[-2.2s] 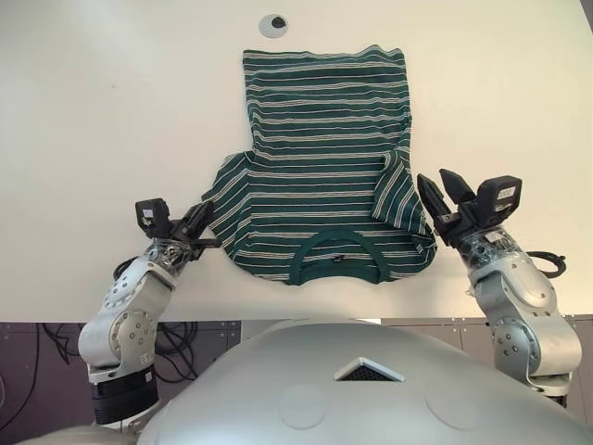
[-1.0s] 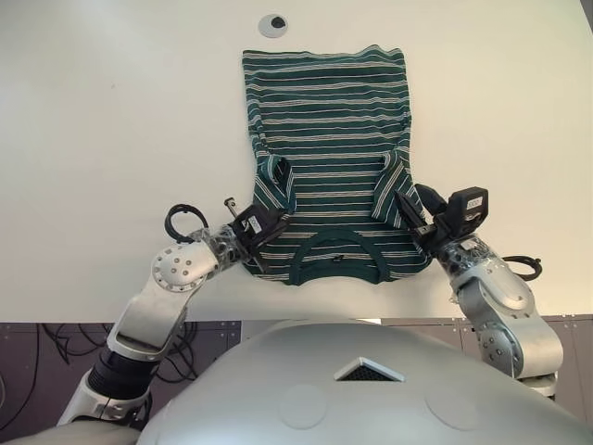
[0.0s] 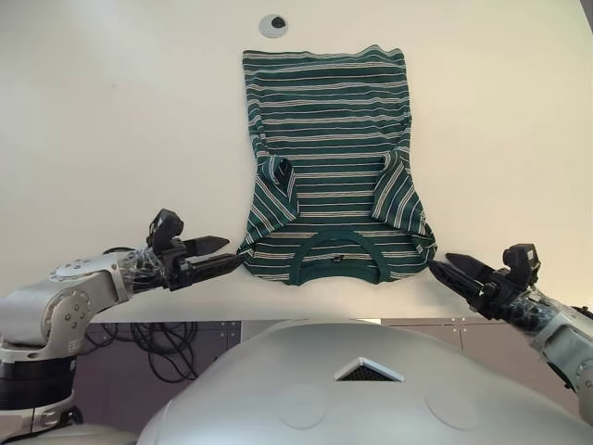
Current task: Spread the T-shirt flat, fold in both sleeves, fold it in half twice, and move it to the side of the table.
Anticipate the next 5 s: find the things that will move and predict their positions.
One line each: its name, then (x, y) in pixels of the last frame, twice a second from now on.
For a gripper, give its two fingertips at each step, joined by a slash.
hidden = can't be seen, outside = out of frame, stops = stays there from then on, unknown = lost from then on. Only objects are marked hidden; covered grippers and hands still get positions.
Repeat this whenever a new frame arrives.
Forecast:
green striped T-shirt: (332, 167) (332, 167) (326, 181) (320, 195) (320, 154) (319, 126) (318, 118) (318, 111) stops
left gripper: (230, 241)/(245, 258) (246, 251)/(255, 261) (237, 266)/(243, 275) (227, 281)/(231, 289) (232, 168)/(234, 175) (241, 78)/(244, 85) (246, 57)/(248, 63) (245, 50)/(246, 58) (243, 9)/(246, 17) (244, 21)/(261, 39) (246, 32)/(276, 62)
right gripper: (429, 265)/(446, 255) (415, 264)/(427, 259) (410, 278)/(420, 272) (406, 291)/(413, 286) (417, 183)/(420, 176) (400, 79)/(403, 73) (393, 73)/(397, 68) (397, 75)/(397, 68) (415, 65)/(413, 55) (418, 50)/(425, 41) (422, 35)/(436, 28)

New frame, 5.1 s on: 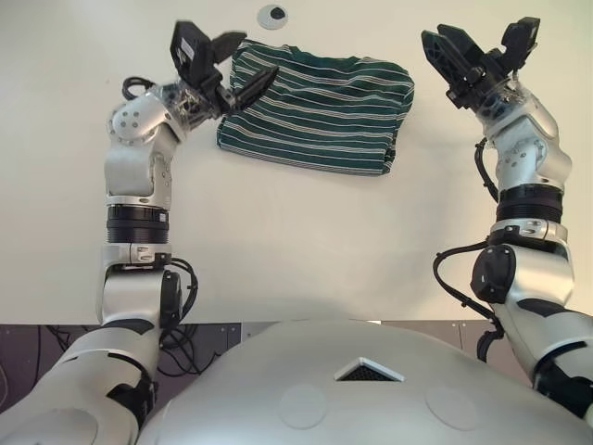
green striped T-shirt: (315, 108) (314, 108) (313, 124) (306, 151) (295, 159) (285, 166) (303, 155) (309, 152) stops
left gripper: (246, 34)/(279, 67) (329, 111)/(350, 140) (359, 182)/(366, 213) (316, 200)/(319, 237) (287, 154)/(300, 187) (258, 108)/(282, 137) (278, 71)/(305, 95) (225, 155)/(249, 170) (232, 199)/(244, 206) (253, 211)/(258, 215) (259, 216)/(262, 219)
right gripper: (423, 32)/(438, 25) (416, 51)/(432, 46) (422, 58)/(439, 56) (433, 54)/(450, 54) (419, 62)/(436, 60) (406, 71)/(422, 67) (391, 82)/(408, 77) (398, 179)/(413, 175) (380, 216)/(388, 212) (364, 225)/(368, 220) (359, 224)/(363, 220)

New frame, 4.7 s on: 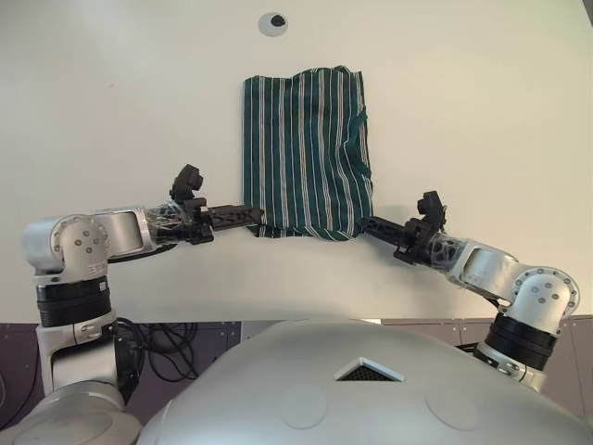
green striped T-shirt: (309, 155) (308, 156) (307, 161) (307, 180) (307, 142) (297, 133) (295, 127) (294, 124) (293, 123) (292, 114) (293, 106)
left gripper: (260, 212)/(263, 216) (258, 218)/(261, 222) (255, 226)/(258, 230) (252, 243)/(255, 248) (244, 151)/(246, 156) (256, 108)/(258, 113) (256, 88)/(259, 94) (265, 65)/(263, 76) (278, 84)/(287, 104) (279, 108)/(298, 128) (275, 95)/(297, 114)
right gripper: (360, 225)/(364, 221) (359, 223)/(363, 219) (359, 224)/(363, 220) (367, 235)/(371, 232) (370, 129)/(373, 124) (348, 115)/(351, 111) (350, 103)/(354, 99) (351, 93)/(363, 84) (334, 102)/(349, 84) (313, 107)/(327, 87) (316, 98)/(330, 79)

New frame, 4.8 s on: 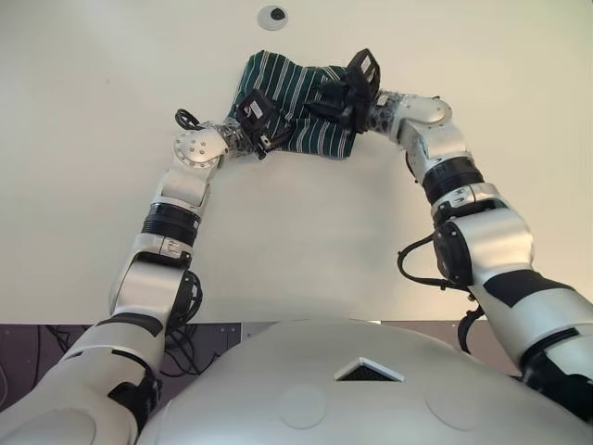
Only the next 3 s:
green striped T-shirt: (292, 106) (296, 107) (298, 108) (301, 106) (304, 102) (352, 89) (442, 67)
left gripper: (276, 111)/(296, 129) (274, 72)/(300, 92) (266, 58)/(288, 74) (235, 43)/(258, 52) (192, 16)/(224, 19) (175, 0)/(213, 0) (193, 0)/(233, 0)
right gripper: (304, 105)/(318, 86) (333, 87)/(348, 69) (330, 121)/(341, 102) (319, 138)/(331, 117) (317, 122)/(336, 99) (365, 101)/(389, 79) (462, 79)/(487, 64)

